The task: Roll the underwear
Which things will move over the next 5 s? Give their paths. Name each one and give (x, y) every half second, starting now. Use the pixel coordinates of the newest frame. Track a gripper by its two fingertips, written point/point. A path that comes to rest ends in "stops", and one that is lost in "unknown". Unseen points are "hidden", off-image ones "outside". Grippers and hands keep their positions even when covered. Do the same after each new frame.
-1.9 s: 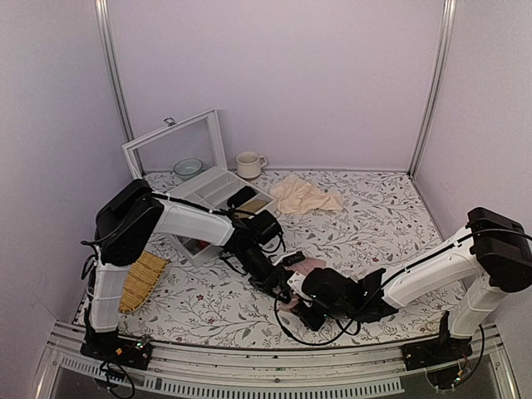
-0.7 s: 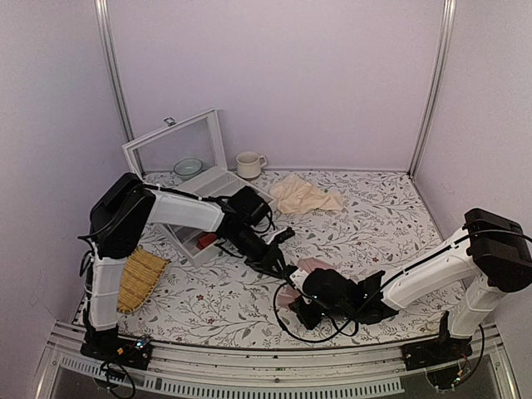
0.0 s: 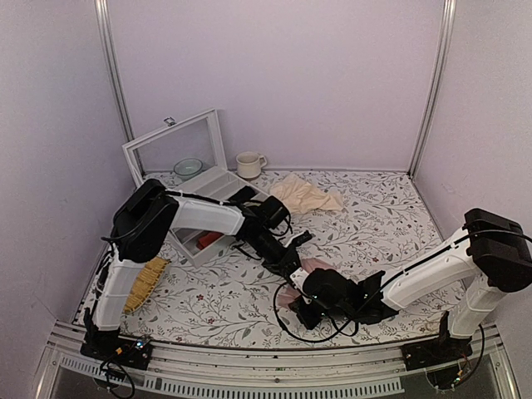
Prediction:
pink underwear: (303, 284) (305, 287) (304, 291) (301, 294) (297, 296) (288, 296) (279, 290) (274, 288) stops
robot's left gripper: (300, 280)/(304, 280) (299, 280)/(301, 280) (298, 280)/(300, 280) (297, 281)/(300, 281) (295, 282)/(297, 282) (281, 282)/(283, 282) (266, 277)/(267, 277) (266, 276)/(268, 275) (253, 265)/(260, 264) (236, 261)/(246, 260) (252, 285)/(261, 287)
robot's right gripper: (290, 308)/(294, 305) (293, 311)/(297, 309) (298, 315)/(301, 313) (298, 315)/(301, 314) (290, 317)/(292, 316) (278, 315)/(280, 315) (273, 305)/(274, 305) stops

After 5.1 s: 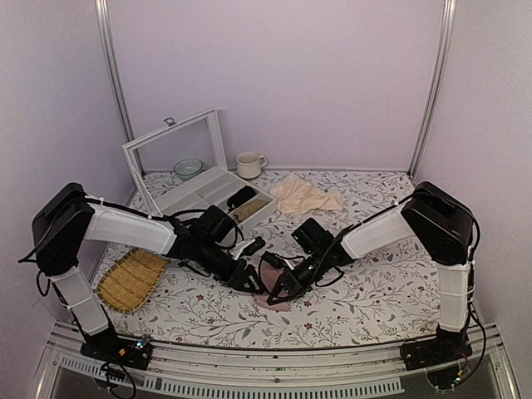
pink underwear: (274, 286) (274, 286) (275, 285) (276, 284) (278, 283) (279, 282) (284, 283) stops
robot's left gripper: (255, 290)/(264, 292) (255, 298)/(264, 300) (260, 297)/(267, 299) (263, 298)/(264, 298) (267, 295)/(268, 296) (268, 295)/(269, 296) stops
robot's right gripper: (272, 303)/(274, 303) (272, 303)/(274, 303) (272, 303)/(274, 303) (273, 303)/(275, 303) (277, 299)/(284, 297) (279, 299)/(287, 295) (285, 289)/(296, 281) (280, 310)/(290, 296) (278, 306)/(288, 292) (279, 312)/(287, 299) (281, 306)/(284, 303)

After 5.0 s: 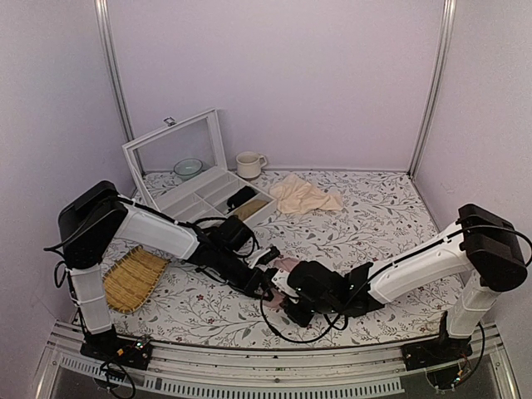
pink underwear: (284, 283) (288, 287) (288, 293) (288, 296) stops
robot's left gripper: (270, 298)/(271, 299) (263, 284)/(267, 284) (271, 267)/(275, 267) (273, 265)/(277, 265) (277, 268)/(280, 268) (276, 273)/(279, 273) (281, 283)/(283, 284) (281, 285)/(282, 285) (280, 284)/(281, 284) (274, 281)/(276, 281) (258, 258)/(263, 259)
robot's right gripper: (281, 306)/(284, 303) (280, 306)/(282, 304) (285, 313)/(287, 311) (284, 313)/(286, 312) (285, 314)/(286, 312) (284, 316)/(285, 315) (281, 318)/(283, 317) (279, 317)/(281, 317) (287, 318)/(289, 317) stops

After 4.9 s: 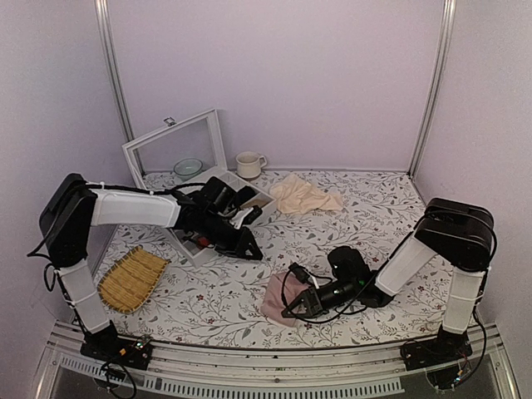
robot's left gripper: (258, 258)/(262, 258) (256, 287)/(263, 290) (266, 297)/(271, 302) (268, 306)/(273, 311) (270, 308)/(273, 311) (271, 310)/(273, 312) (272, 311)/(272, 311) (277, 310)/(277, 310) (282, 310)/(282, 310) stops
robot's right gripper: (286, 315)/(287, 316) (286, 314)/(287, 314) (286, 314)/(288, 314) (287, 314)/(288, 314) (287, 314)/(288, 314) (287, 314)/(288, 314) (287, 314)/(289, 315) (288, 312)/(296, 311) (294, 309)/(305, 307) stops

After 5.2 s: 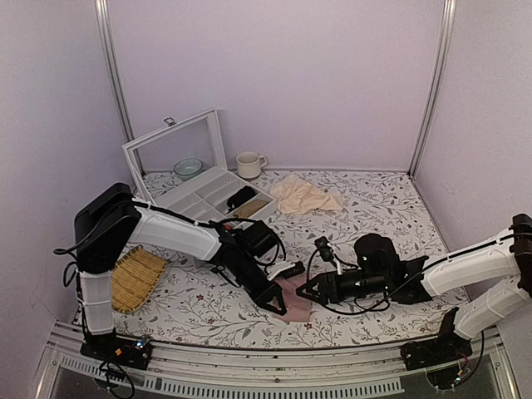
robot's right gripper: (296, 293)/(305, 290) (292, 310)/(304, 297) (288, 325)/(299, 309) (289, 326)/(297, 313) (287, 324)/(296, 311) (288, 305)/(300, 293) (323, 294)/(333, 290) (315, 302)/(321, 302) (307, 305)/(313, 306) (301, 304)/(312, 298) (294, 321)/(304, 309)

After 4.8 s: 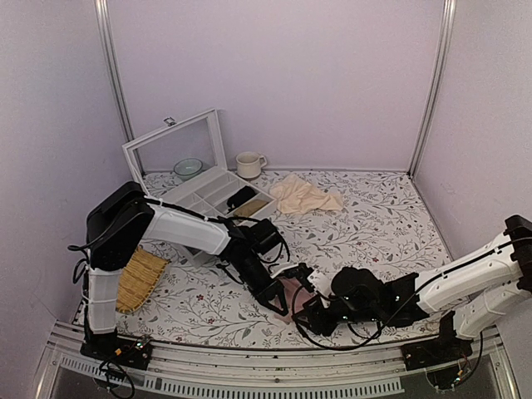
pink underwear: (294, 298) (294, 298) (294, 298) (295, 297) (295, 296) (289, 298) (287, 301) (280, 302) (262, 289) (251, 278) (252, 271)
robot's left gripper: (283, 313)/(283, 314) (283, 313)/(283, 313) (282, 313)/(282, 313) (280, 311)/(280, 311) (277, 308)/(277, 308) (261, 281)/(267, 283) (268, 271)/(274, 272) (263, 271)/(269, 272) (256, 243)/(262, 243) (228, 245)/(235, 244) (227, 274)/(237, 272)
robot's right gripper: (293, 317)/(303, 306) (293, 323)/(303, 312) (290, 319)/(300, 309) (287, 319)/(296, 311) (287, 315)/(288, 314) (283, 317)/(285, 316) (286, 322)/(288, 321) (284, 318)/(285, 318) (261, 308)/(262, 307) (255, 283)/(257, 283) (256, 279)/(257, 279)

